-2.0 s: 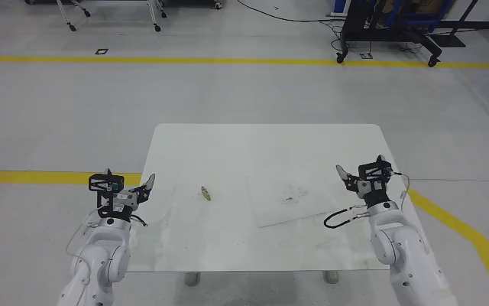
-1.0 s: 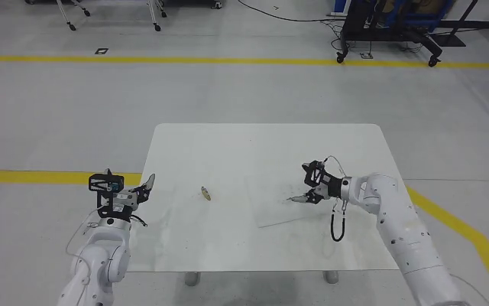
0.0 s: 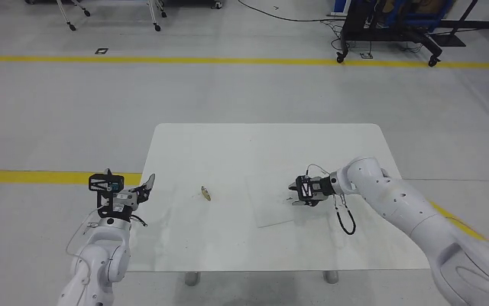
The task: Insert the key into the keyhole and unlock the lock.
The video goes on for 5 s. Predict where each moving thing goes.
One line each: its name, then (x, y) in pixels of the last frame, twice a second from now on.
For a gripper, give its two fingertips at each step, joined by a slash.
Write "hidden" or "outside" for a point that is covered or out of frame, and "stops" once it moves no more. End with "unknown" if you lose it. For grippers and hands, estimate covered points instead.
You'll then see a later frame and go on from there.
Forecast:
small metal key: (289, 199) (289, 198) (289, 194) (289, 191) (289, 191) (289, 191) (289, 191) (289, 191) (286, 185) (283, 179) (276, 166)
robot's left gripper: (111, 170)/(160, 175) (111, 170)/(160, 175) (111, 170)/(160, 175) (111, 170)/(160, 175) (153, 166)/(197, 187) (201, 168)/(233, 203) (254, 170)/(273, 207) (254, 173)/(272, 209) (228, 154)/(256, 190) (217, 155)/(250, 190) (230, 163)/(247, 190)
robot's right gripper: (293, 207)/(290, 188) (287, 200)/(287, 199) (286, 194)/(286, 194) (287, 193)/(287, 193) (287, 193)/(287, 193) (287, 193)/(287, 193) (287, 193)/(287, 193) (287, 193)/(287, 193) (283, 188)/(283, 188) (285, 176)/(285, 176) (272, 156)/(272, 156)

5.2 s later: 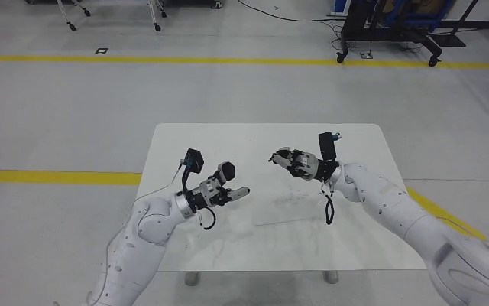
small metal key: (272, 159) (257, 164) (257, 164) (255, 168) (254, 168) (255, 174) (257, 181) (259, 187) (261, 194) (261, 194) (263, 190)
robot's left gripper: (234, 166)/(249, 194) (241, 164)/(240, 177) (248, 167)/(250, 173) (253, 170)/(255, 175) (253, 171)/(253, 171) (247, 167)/(248, 168) (244, 169)/(244, 169) (256, 190)/(256, 190) (259, 195)/(260, 195) (259, 194)/(259, 195) (257, 192)/(257, 192)
robot's right gripper: (272, 156)/(272, 156) (257, 161)/(257, 161) (257, 160)/(257, 160) (255, 164)/(255, 164) (254, 166)/(254, 166) (258, 172)/(253, 165) (264, 172)/(264, 157) (272, 199)/(273, 173) (262, 198)/(262, 186) (260, 193)/(260, 193) (261, 193)/(261, 193)

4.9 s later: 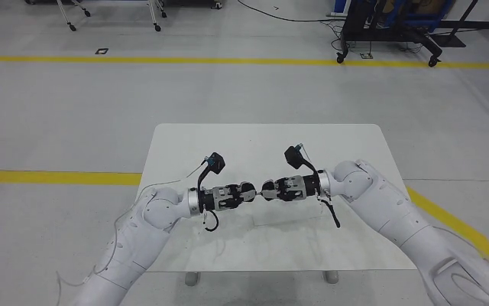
small metal key: (261, 194) (269, 182) (277, 172) stops
robot's left gripper: (258, 193)/(258, 193) (246, 175)/(254, 191) (240, 171)/(251, 194) (174, 172)/(211, 198) (186, 188)/(222, 207) (195, 186)/(220, 196) (207, 189)/(212, 191) (210, 189)/(211, 190) (201, 185)/(218, 193) (207, 188)/(207, 188) (211, 185)/(212, 185)
robot's right gripper: (261, 194)/(261, 194) (273, 177)/(272, 177) (277, 174)/(277, 174) stops

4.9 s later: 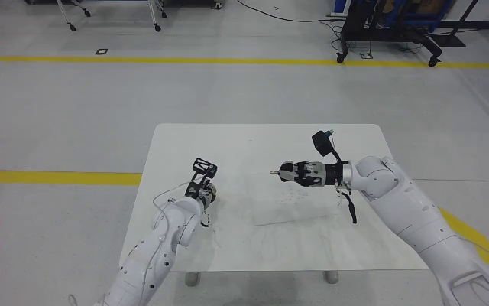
small metal key: (277, 172) (277, 172) (277, 172) (267, 159) (261, 156) (250, 159) (250, 156) (254, 155) (256, 156) (255, 157) (252, 160)
brass padlock: (211, 188) (217, 187) (219, 184) (232, 174) (236, 172) (239, 171) (236, 167) (243, 163) (241, 159) (238, 155) (239, 155)
robot's left gripper: (211, 185)/(212, 185) (217, 182)/(218, 182) (221, 178)/(221, 178) (235, 171)/(235, 171) (240, 170)/(240, 169) (249, 165)/(249, 165) (244, 161)/(244, 160) (254, 159)/(254, 159) (244, 150)/(244, 150) stops
robot's right gripper: (277, 174)/(277, 174) (277, 174)/(277, 174) (277, 174)/(277, 174) (267, 165)/(267, 165) (262, 156)/(262, 156) (251, 158)/(251, 158) (252, 156)/(252, 156) (249, 159)/(249, 159) (259, 157)/(259, 157) (253, 161)/(253, 161) (252, 161)/(252, 161)

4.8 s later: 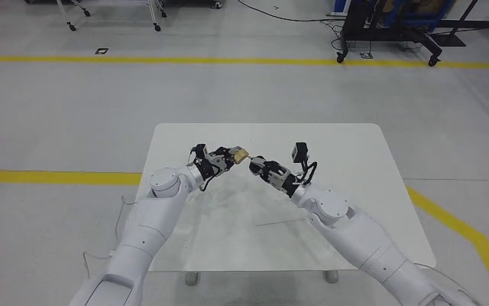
small metal key: (252, 159) (251, 161) (250, 166) stops
robot's left gripper: (242, 148)/(242, 148) (242, 149)/(242, 149) (240, 148)/(240, 148) (243, 151)/(242, 150) (244, 152)/(244, 152) (244, 153)/(244, 152) (245, 154)/(245, 154) stops
robot's right gripper: (251, 158)/(251, 159) (251, 161)/(251, 161) (252, 170)/(252, 170) (249, 169)/(249, 170) stops

